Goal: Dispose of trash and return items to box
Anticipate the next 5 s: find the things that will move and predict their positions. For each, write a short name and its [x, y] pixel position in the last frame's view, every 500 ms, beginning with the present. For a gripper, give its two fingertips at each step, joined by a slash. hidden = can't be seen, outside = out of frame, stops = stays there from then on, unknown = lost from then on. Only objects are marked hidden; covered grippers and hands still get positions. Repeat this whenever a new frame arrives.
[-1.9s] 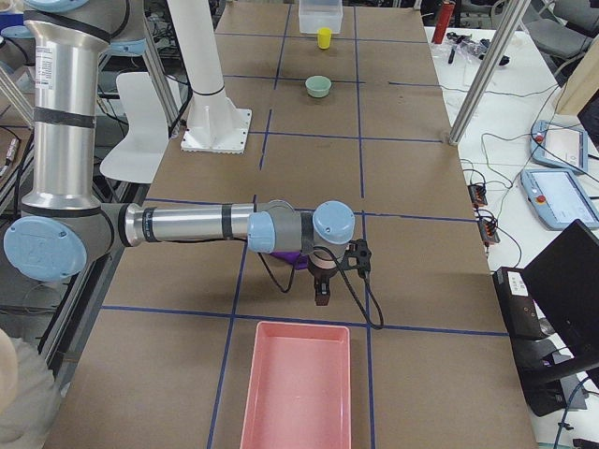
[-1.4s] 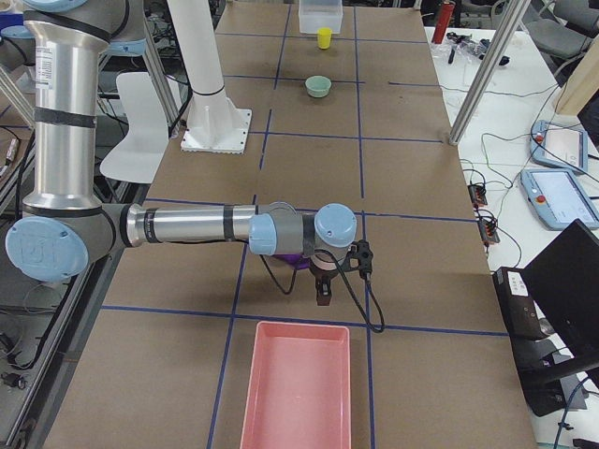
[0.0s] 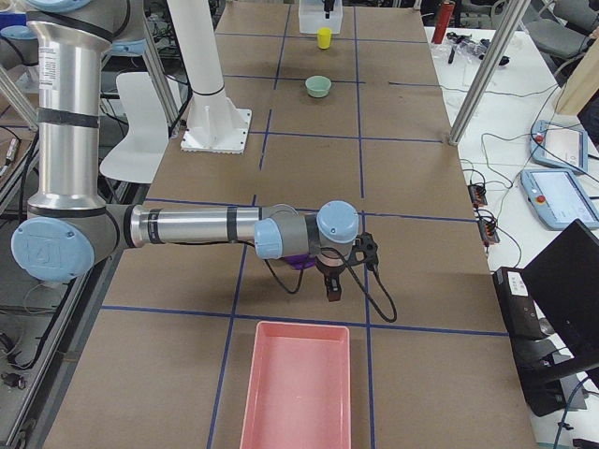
yellow cup: [324, 37] [324, 37] [324, 37] [324, 37] hidden hidden hidden [321, 6] [320, 10] [321, 14] [321, 15]
robot's left gripper: [330, 14]/[326, 21] [328, 24]/[324, 32] [325, 31]/[320, 38] [323, 39]/[320, 42] [330, 29]/[330, 29] outside outside [322, 8]/[322, 8] [319, 17]/[319, 17] [327, 12]/[323, 16] outside/[333, 3]
robot's right gripper: [325, 264]/[331, 295] [324, 266]/[329, 297] [322, 267]/[326, 298] [321, 267]/[326, 298] [322, 266]/[326, 297] [323, 265]/[328, 295] [323, 264]/[328, 295] [321, 265]/[326, 295] [320, 262]/[326, 292] [320, 243]/[322, 271] [319, 228]/[321, 256]

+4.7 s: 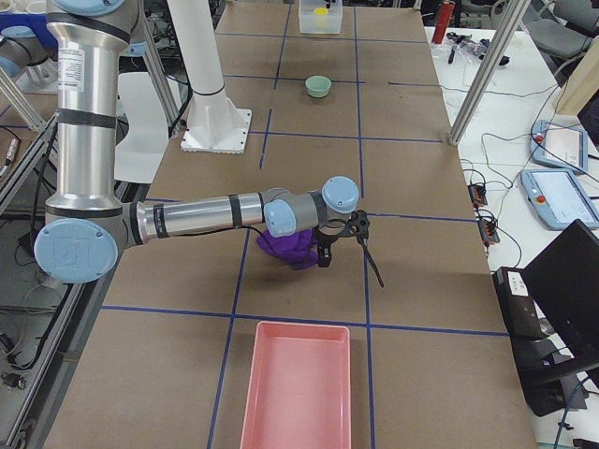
purple cloth: [290, 247] [291, 247] [292, 248] [298, 251] [309, 257] [321, 264] [317, 324] [312, 384] [296, 404] [290, 410] [289, 409]
robot's left gripper: [332, 6]/[327, 12] outside outside outside outside/[345, 3] [344, 25]/[344, 30] [341, 42]/[342, 48] [339, 48]/[340, 54] [332, 61]/[334, 68] [319, 76]/[321, 85] [315, 79]/[317, 88]
robot's right gripper: [319, 234]/[320, 262] [317, 225]/[318, 251] [291, 237]/[289, 262] [287, 247]/[285, 265] [291, 248]/[291, 249] [311, 248]/[311, 249] [316, 293]/[316, 295] [304, 362]/[304, 364] [285, 376]/[282, 398] [302, 345]/[300, 386] [317, 332]/[317, 371]

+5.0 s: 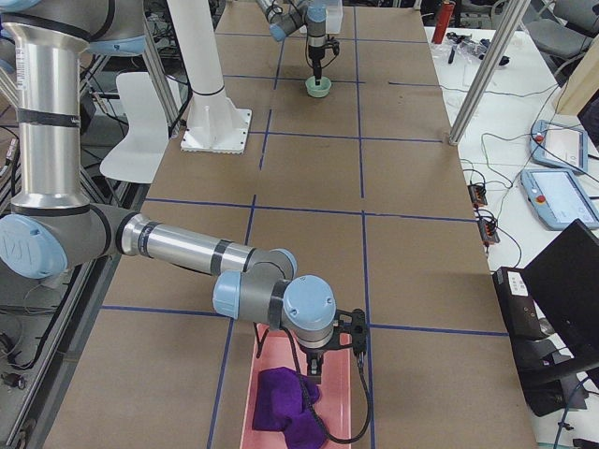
light green bowl: [318, 86] [318, 87] [321, 69] [326, 38] [331, 7] hidden hidden [321, 6] stops
robot's left gripper: [315, 79]/[317, 88] [314, 83]/[316, 90] [321, 77]/[321, 77] [336, 33]/[336, 34] [338, 0]/[337, 1] outside outside outside outside outside [345, 5]/[342, 12]
robot's right gripper: [317, 332]/[317, 371] [318, 331]/[318, 369] [321, 318]/[322, 356] [336, 275]/[336, 308] [340, 246]/[339, 276] [339, 242]/[338, 271] [339, 241]/[337, 271] [339, 241]/[337, 270] [341, 249]/[340, 278] [340, 250]/[340, 278] [333, 249]/[333, 277]

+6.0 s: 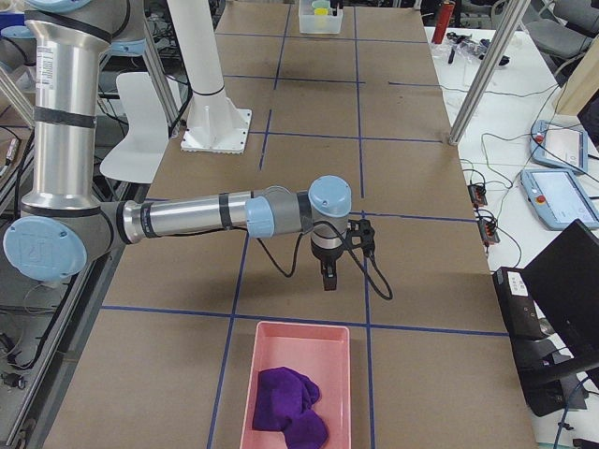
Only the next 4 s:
robot's left gripper: [340, 13]/[334, 20] [339, 9]/[333, 16] [337, 2]/[331, 10] [332, 1]/[326, 8] outside/[330, 6] outside/[332, 6] outside/[329, 6] stops
robot's right gripper: [324, 257]/[328, 287] [326, 262]/[332, 292] [324, 268]/[330, 298] [323, 271]/[328, 302] [324, 269]/[330, 300] [325, 267]/[331, 297] [325, 266]/[331, 297] [326, 264]/[333, 294] [328, 261]/[336, 291]

